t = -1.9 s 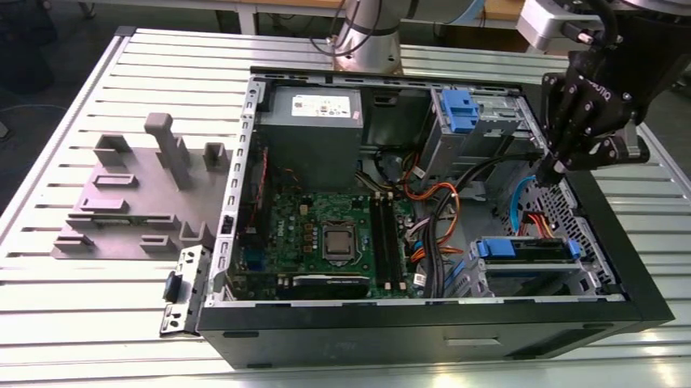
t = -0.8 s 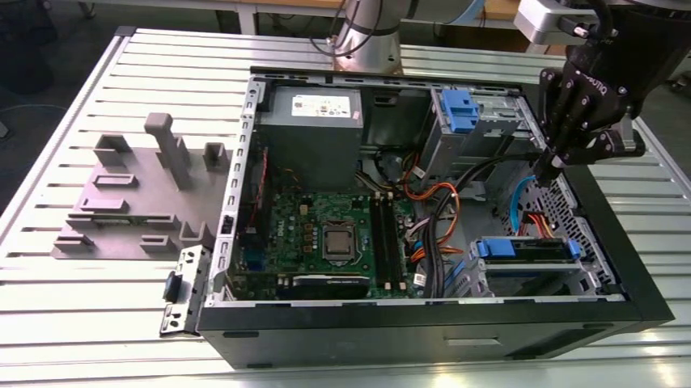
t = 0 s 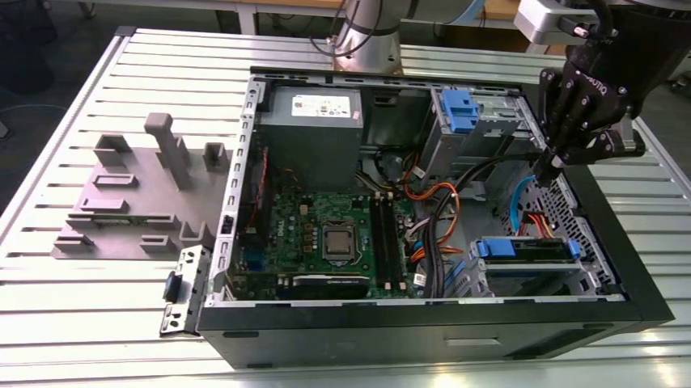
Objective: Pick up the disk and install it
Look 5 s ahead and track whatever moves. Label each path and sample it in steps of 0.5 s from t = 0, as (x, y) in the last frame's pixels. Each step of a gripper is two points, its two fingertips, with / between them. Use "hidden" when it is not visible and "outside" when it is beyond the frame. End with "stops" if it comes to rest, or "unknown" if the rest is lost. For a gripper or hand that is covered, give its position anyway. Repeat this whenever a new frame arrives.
gripper: (544, 175)/(545, 176) (544, 175)/(545, 176) (545, 174)/(545, 174) (544, 172)/(545, 172) (543, 169)/(543, 170) (540, 165)/(543, 170) (537, 165)/(543, 175) (536, 169)/(545, 183) (536, 175)/(545, 188) stops

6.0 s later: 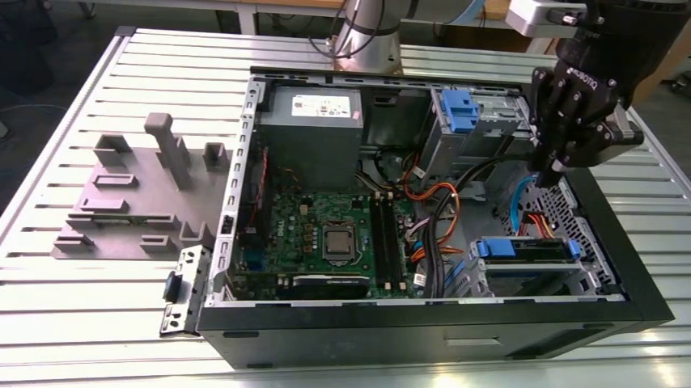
gripper: (537, 170)/(546, 183) (535, 166)/(544, 178) (536, 163)/(545, 176) (538, 168)/(548, 180) (541, 174)/(551, 186) (539, 179)/(549, 190) (541, 186)/(547, 192) (542, 190)/(548, 196) (545, 196)/(551, 201) (547, 200)/(557, 208) (546, 203)/(561, 215)

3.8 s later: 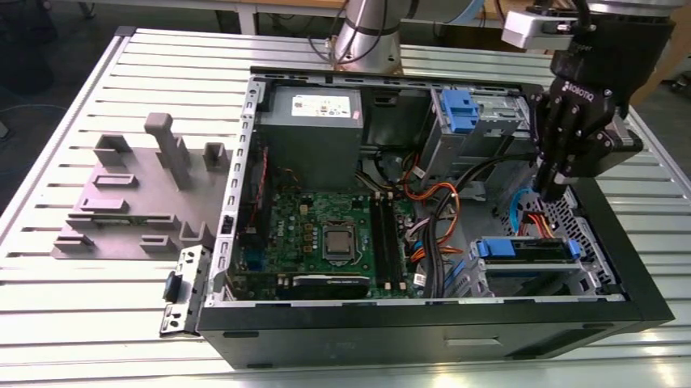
gripper: (544, 193)/(550, 199) (547, 199)/(554, 205) (547, 201)/(561, 213) (546, 205)/(559, 216) (549, 209)/(553, 212) (549, 209)/(553, 212) (540, 209)/(543, 212) (539, 209)/(543, 212) (535, 206)/(538, 209) stops

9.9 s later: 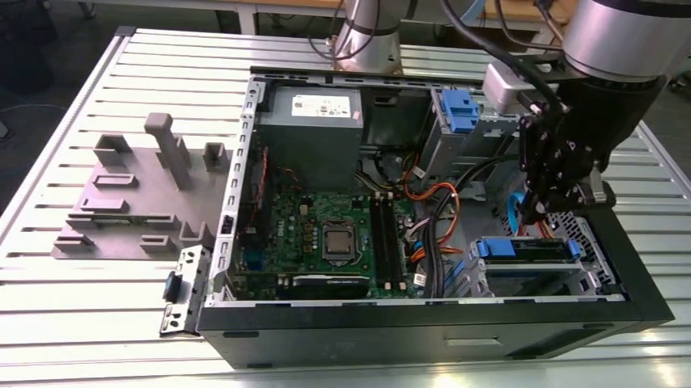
gripper: (530, 215)/(532, 219) (530, 221)/(533, 225) (529, 219)/(531, 224) (530, 223)/(532, 228) (531, 225)/(534, 230) (532, 229)/(534, 234) stops

